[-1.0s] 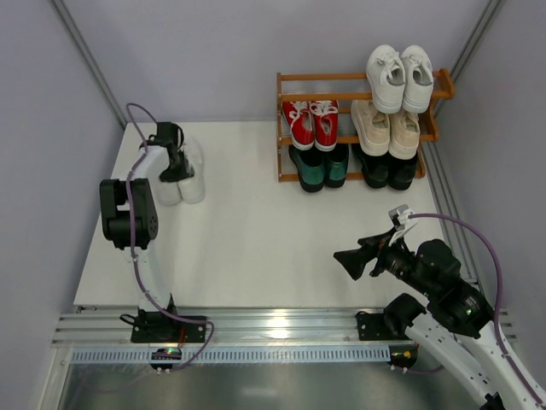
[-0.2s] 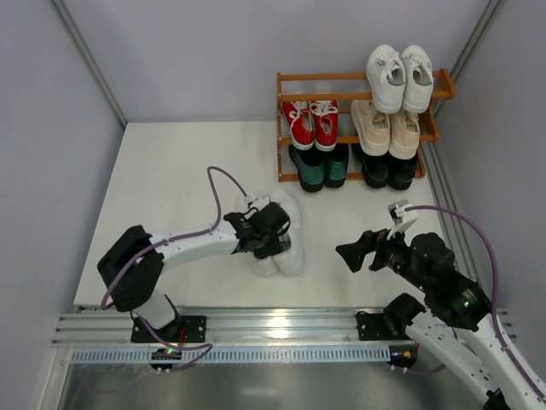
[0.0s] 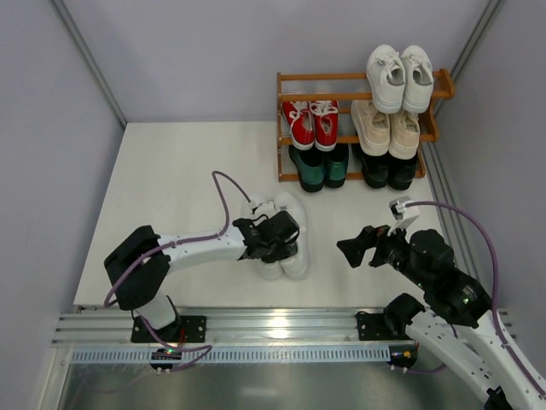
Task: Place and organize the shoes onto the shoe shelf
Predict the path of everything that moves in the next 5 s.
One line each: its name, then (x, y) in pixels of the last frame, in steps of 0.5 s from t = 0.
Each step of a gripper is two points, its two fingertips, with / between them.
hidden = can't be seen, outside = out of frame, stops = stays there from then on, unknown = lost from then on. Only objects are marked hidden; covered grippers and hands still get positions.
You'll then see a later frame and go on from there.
white sneaker (left foot): (263, 238) (269, 244) (272, 246) (272, 246) (270, 247) (273, 242) (300, 147) (302, 70) (305, 74) (310, 77) (313, 73)
white sneaker (right foot): (293, 236) (299, 238) (301, 238) (301, 238) (300, 238) (300, 228) (338, 136) (342, 64) (342, 70) (345, 74) (349, 72)
robot's left gripper: (282, 256)/(285, 256) (284, 257)/(312, 249) (246, 246)/(274, 240) (192, 254)/(213, 245) (173, 264)/(193, 253) (168, 265)/(186, 254) (164, 263)/(183, 253) (163, 262)/(181, 252) (159, 264)/(177, 254) stops
robot's right gripper: (338, 242)/(364, 234) (333, 233)/(361, 227) (310, 235)/(338, 227) (282, 254)/(308, 241) (284, 258)/(290, 255) (297, 259)/(299, 258) (314, 151)/(317, 149) (323, 90)/(326, 89) (335, 97)/(338, 96) (326, 96)/(330, 96) (331, 91)/(334, 91)

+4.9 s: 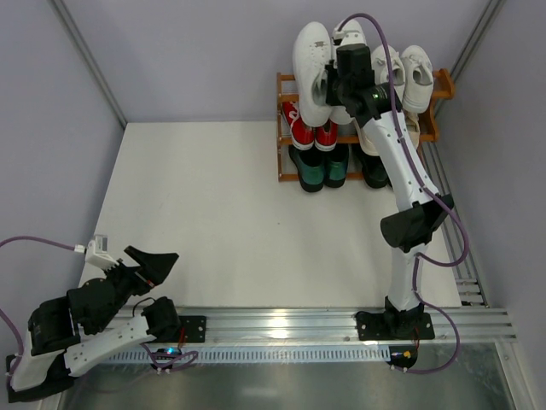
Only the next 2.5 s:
robot's left gripper: (158, 264)/(175, 254) (158, 264)/(175, 254) (157, 264)/(175, 254) (160, 260)/(177, 251) (196, 250)/(219, 247) (217, 245)/(242, 244)
robot's right gripper: (330, 91)/(334, 91) (327, 79)/(338, 78) (328, 40)/(352, 41) (363, 72)/(406, 69) (354, 206)/(385, 197) (368, 226)/(396, 218)

